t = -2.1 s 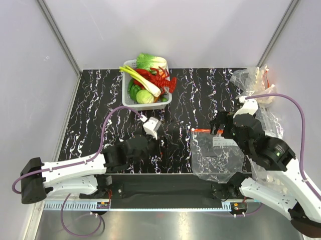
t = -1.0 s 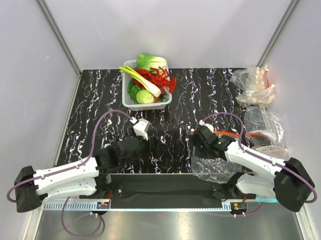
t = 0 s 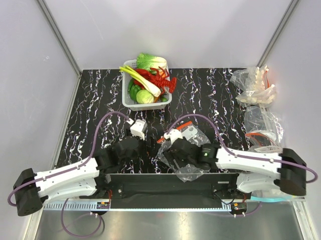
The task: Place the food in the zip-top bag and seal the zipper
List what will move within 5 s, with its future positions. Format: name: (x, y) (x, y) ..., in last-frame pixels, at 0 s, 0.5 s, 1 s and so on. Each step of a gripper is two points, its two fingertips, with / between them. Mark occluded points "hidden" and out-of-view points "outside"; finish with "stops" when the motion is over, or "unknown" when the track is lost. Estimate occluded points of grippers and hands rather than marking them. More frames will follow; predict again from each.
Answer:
clear zip-top bag with orange zipper: (185, 151) (184, 151) (184, 151) (185, 148) (187, 146) (189, 148) (190, 149) (193, 148) (199, 147) (203, 149) (203, 149)
robot's left gripper: (144, 138)/(160, 144) (151, 134)/(167, 138) (159, 136)/(171, 141) (160, 139)/(165, 140) (160, 146)/(160, 146) (157, 143)/(158, 143) (146, 140)/(146, 140) (142, 137)/(143, 137) (144, 141)/(145, 141) (136, 137)/(148, 136) (132, 137)/(145, 136)
robot's right gripper: (170, 163)/(181, 155) (188, 158)/(204, 161) (198, 156)/(212, 166) (199, 147)/(210, 154) (198, 126)/(213, 132) (175, 133)/(189, 133) (161, 136)/(174, 135) (168, 140)/(175, 139) (177, 140)/(177, 140) (173, 143)/(180, 142) (173, 146)/(182, 143)

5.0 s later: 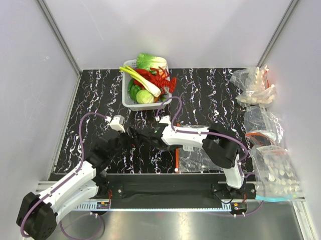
clear zip-top bag with orange zipper: (203, 149) (205, 149) (209, 148) (206, 145) (194, 140) (191, 139) (189, 138) (192, 134) (197, 132) (203, 133) (208, 132)
robot's left gripper: (132, 137)/(145, 136) (131, 138)/(144, 137) (131, 138)/(144, 138) (146, 141)/(158, 142) (159, 139)/(172, 140) (172, 134)/(172, 134) (175, 133)/(175, 133) (173, 133)/(173, 133) (173, 131)/(180, 132) (147, 116)/(161, 115) (130, 98)/(146, 93)
robot's right gripper: (173, 146)/(182, 144) (179, 147)/(185, 146) (188, 148)/(188, 148) (181, 141)/(181, 141) (176, 139)/(176, 139) (179, 140)/(179, 140) (183, 139)/(187, 138) (189, 133)/(189, 133) (195, 123)/(195, 123) (207, 128)/(207, 128) (202, 128)/(202, 128)

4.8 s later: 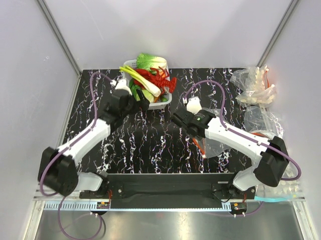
clear zip-top bag with orange zipper: (209, 133) (206, 132) (206, 131) (206, 131) (203, 131) (201, 131) (202, 131) (196, 131) (193, 131) (194, 130) (194, 129)
round pale green cabbage: (145, 97) (145, 97) (144, 97) (139, 91) (147, 106) (173, 120) (180, 122) (189, 132) (202, 137) (203, 137) (199, 136)
red toy lobster: (156, 80) (158, 80) (158, 81) (153, 86) stops
robot's left gripper: (133, 106)/(148, 101) (134, 95)/(150, 93) (142, 95)/(146, 94) (133, 89)/(139, 88) (139, 102)/(144, 101) (167, 117)/(171, 117) (175, 119)/(178, 119) (182, 127)/(187, 127) (170, 118)/(185, 122) (167, 124)/(181, 127) (180, 131)/(180, 131)
robot's right gripper: (203, 128)/(203, 128) (199, 127)/(199, 127) (199, 127)/(199, 127) (199, 127)/(199, 127) (193, 127)/(193, 127) (190, 126)/(190, 126) (192, 125)/(192, 125) (187, 124)/(187, 124) (191, 123)/(191, 123) (194, 121)/(194, 121) (200, 121)/(200, 121)

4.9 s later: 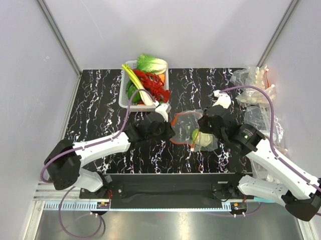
clear zip-top bag with orange zipper: (194, 130) (197, 127) (202, 129) (206, 131) stops
round pale green cabbage: (202, 137) (198, 135) (208, 137) (217, 140) stops
robot's left gripper: (175, 133)/(175, 133) (192, 118)/(192, 118) (184, 120)/(197, 124) (146, 111)/(160, 111) (123, 96)/(138, 91) (125, 93)/(138, 90) (126, 94)/(141, 93) (131, 98)/(136, 97) (128, 87)/(140, 86) (136, 89)/(150, 82) (149, 82)/(163, 73)
robot's right gripper: (200, 121)/(200, 121) (210, 121)/(210, 121) (216, 117)/(216, 117) (207, 127)/(207, 127) (205, 125)/(205, 125) (205, 123)/(205, 123) stops

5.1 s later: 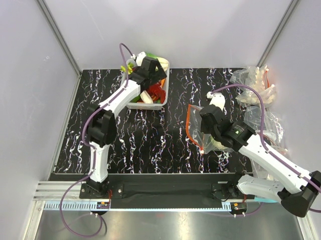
clear zip-top bag with orange zipper: (207, 130) (207, 130) (207, 129) (204, 128) (203, 128) (202, 128) (200, 129) (199, 131) (199, 130) (198, 128) (197, 124)
round pale green cabbage: (219, 140) (219, 140) (219, 140) (218, 140) (216, 140) (214, 140) (213, 140) (213, 140) (212, 139) (208, 137) (207, 133)
red toy lobster: (152, 85) (152, 87) (150, 89) (155, 114) (159, 129) (161, 137) (168, 139) (178, 134) (184, 127) (188, 125) (188, 121)
white plastic basket: (145, 85) (154, 86) (154, 86) (152, 86) stops
leafy napa cabbage: (153, 63) (166, 67) stops
robot's left gripper: (149, 82)/(163, 75) (147, 84)/(149, 84) (143, 84)/(145, 84) (150, 109)/(151, 109) (148, 134)/(149, 135) (153, 138)/(154, 138) (165, 130)/(166, 130) (176, 127)/(177, 126) (185, 118)/(186, 117) (188, 116)/(189, 115) (185, 114)/(187, 113)
robot's right gripper: (204, 122)/(204, 122) (205, 122)/(205, 122) (204, 123)/(204, 123) (201, 119)/(201, 119) (201, 117)/(201, 117) (199, 119)/(199, 119) (197, 124)/(197, 124) (195, 125)/(195, 125) (194, 128)/(194, 128) (191, 128)/(191, 128) (188, 128)/(197, 127)

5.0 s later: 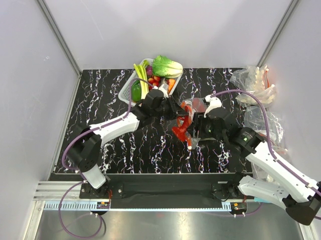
clear zip-top bag with orange zipper: (197, 124) (197, 119) (197, 116) (192, 118) (185, 122) (183, 122) (182, 132) (183, 131) (184, 131) stops
round pale green cabbage: (207, 133) hidden (208, 123) (206, 123) hidden hidden (186, 150) stops
red toy lobster: (188, 121) (189, 117) (189, 116) (185, 118) (181, 122) (179, 123) (176, 124) (178, 125) (181, 126) stops
robot's left gripper: (186, 114)/(187, 113) (188, 109)/(190, 108) (187, 110)/(189, 109) (184, 111)/(186, 111) (179, 113)/(181, 111) (177, 114)/(179, 112) (171, 110)/(185, 105) (159, 100)/(176, 98) (162, 112)/(175, 111) (178, 109)/(179, 109) (182, 107)/(182, 107)
robot's right gripper: (188, 128)/(197, 127) (187, 141)/(199, 137) (192, 135)/(199, 133) (185, 139)/(185, 139) (178, 145)/(178, 145) (177, 146)/(177, 146) (178, 140)/(178, 140) (184, 139)/(184, 139) (186, 140)/(186, 140) (187, 141)/(187, 141) (185, 141)/(196, 136)

